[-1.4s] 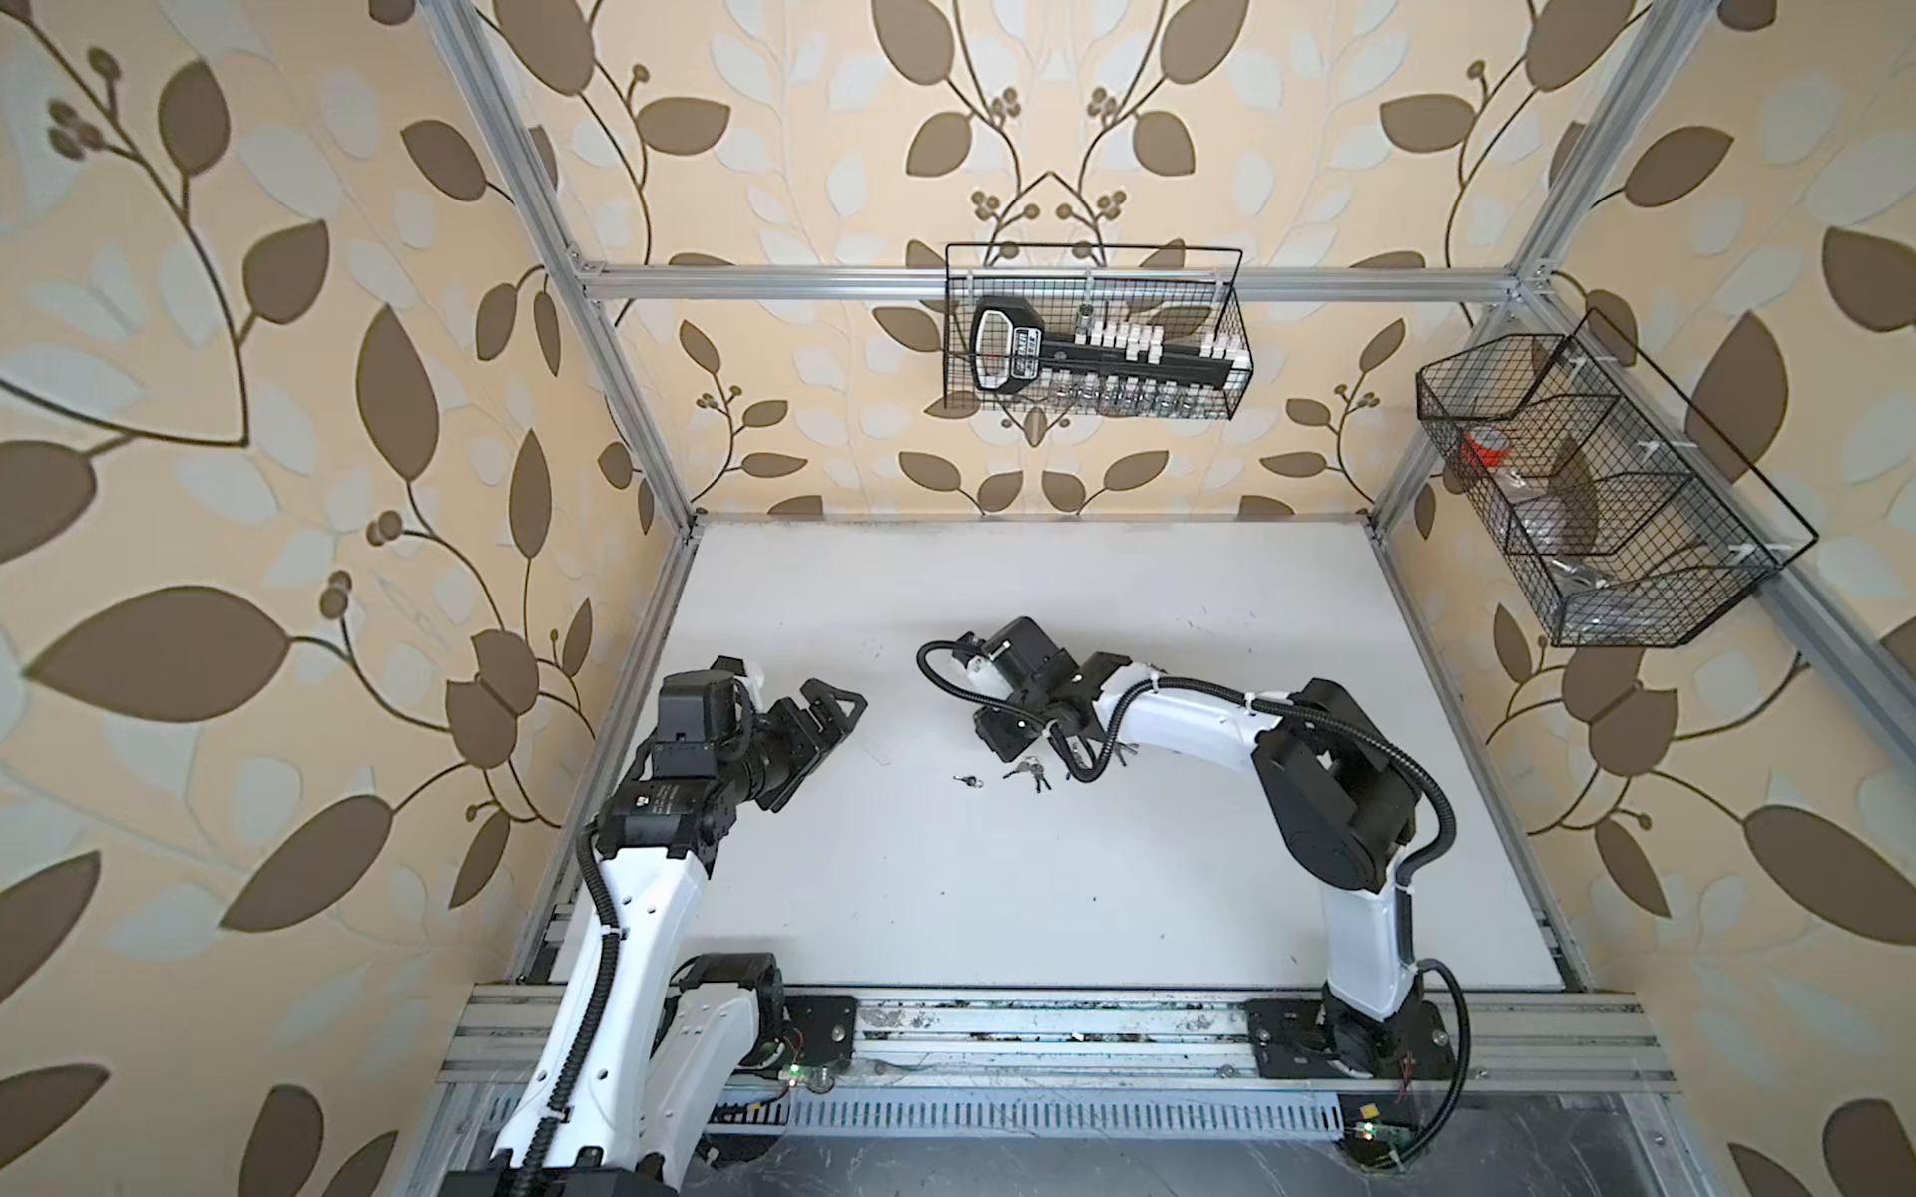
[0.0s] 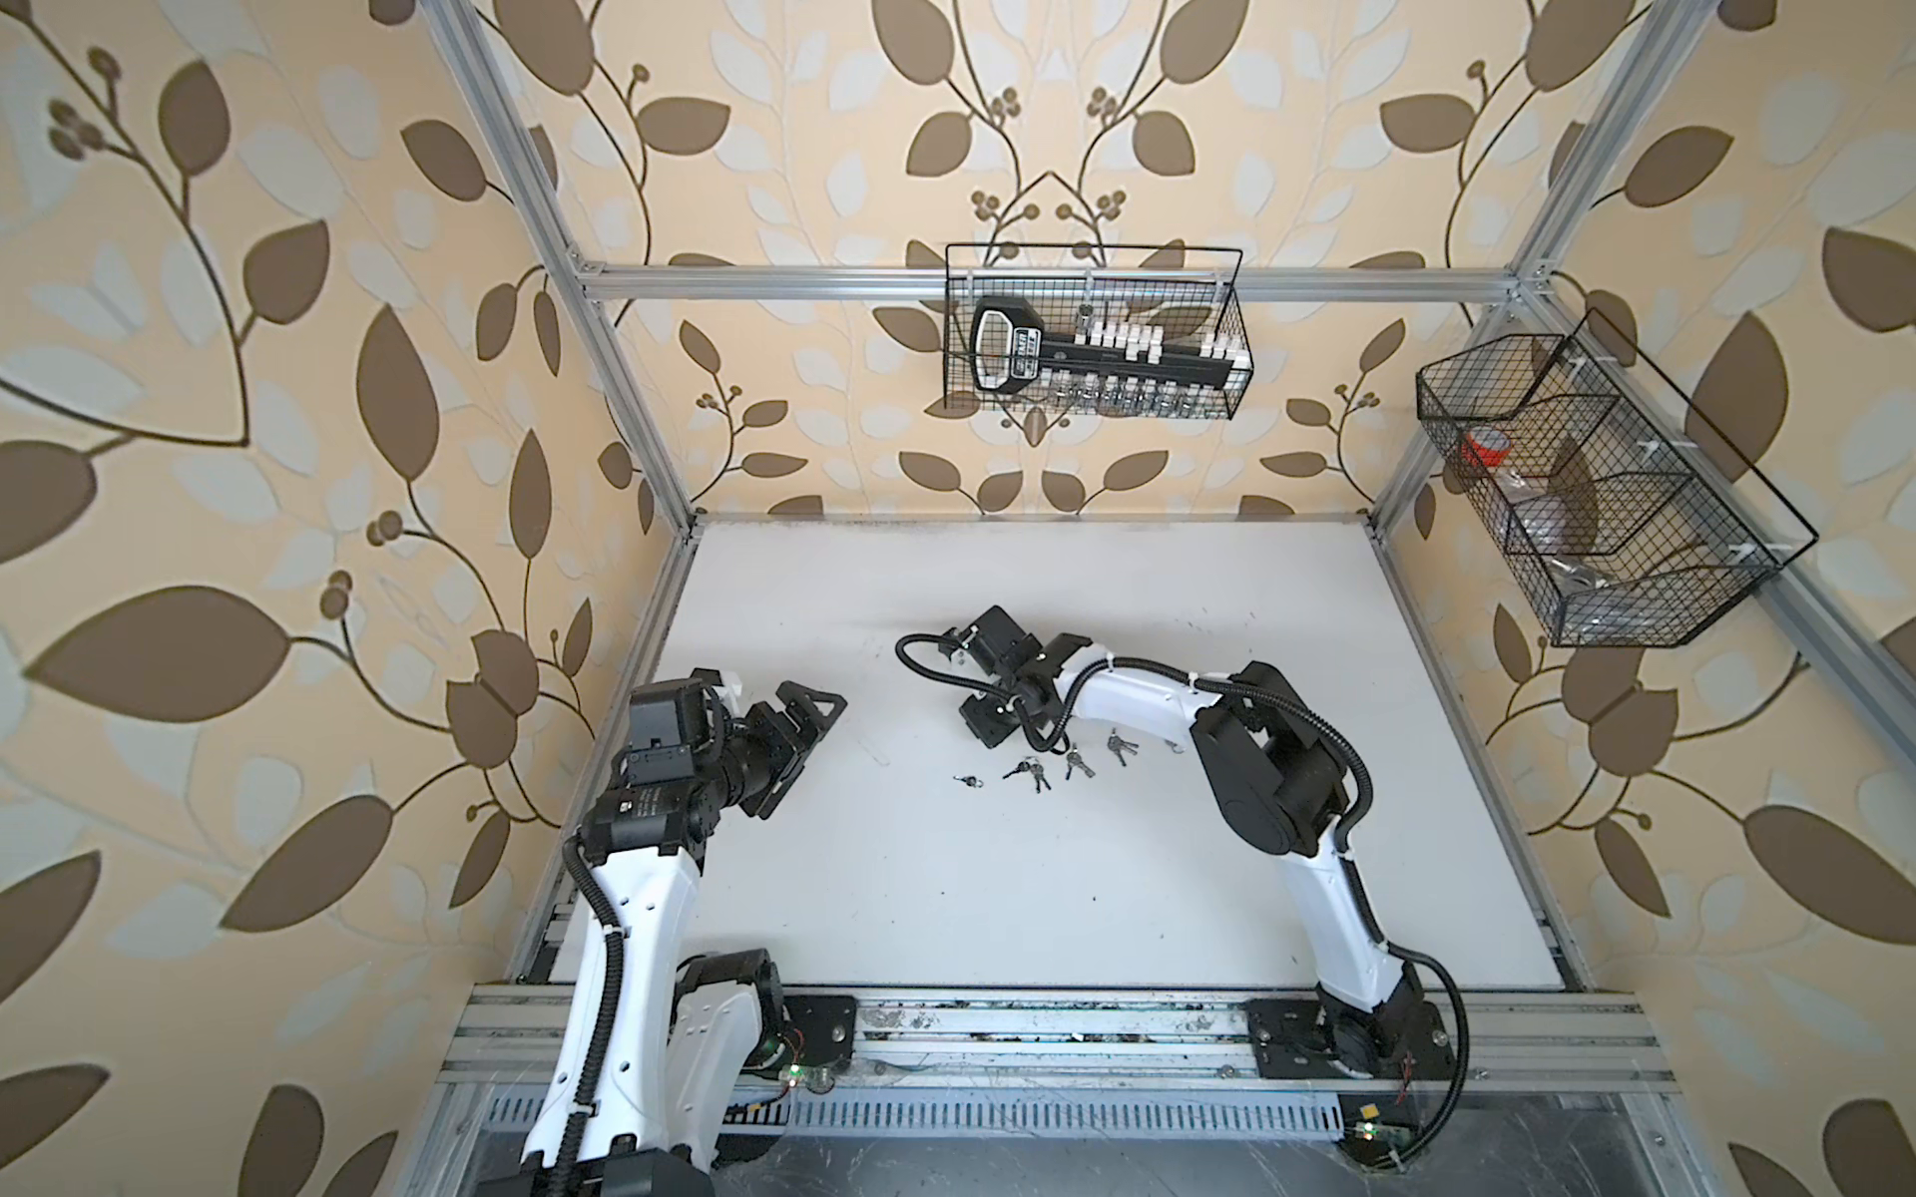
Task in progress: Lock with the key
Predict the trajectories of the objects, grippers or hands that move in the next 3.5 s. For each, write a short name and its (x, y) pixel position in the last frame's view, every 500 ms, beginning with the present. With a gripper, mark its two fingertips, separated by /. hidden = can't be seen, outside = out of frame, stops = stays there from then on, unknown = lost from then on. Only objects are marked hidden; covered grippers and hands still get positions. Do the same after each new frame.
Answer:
robot's left gripper: (801, 761)/(841, 702) (794, 737)/(838, 683) (828, 688)/(889, 654) (760, 702)/(838, 683) (754, 736)/(832, 726) (762, 714)/(835, 707) stops
robot's right gripper: (976, 722)/(987, 713) (963, 716)/(990, 694) (1086, 631)/(1155, 609) (1233, 660)/(1311, 666) (1249, 687)/(1327, 690) (1240, 693)/(1315, 691) (1249, 676)/(1322, 677) (1247, 679)/(1319, 680)

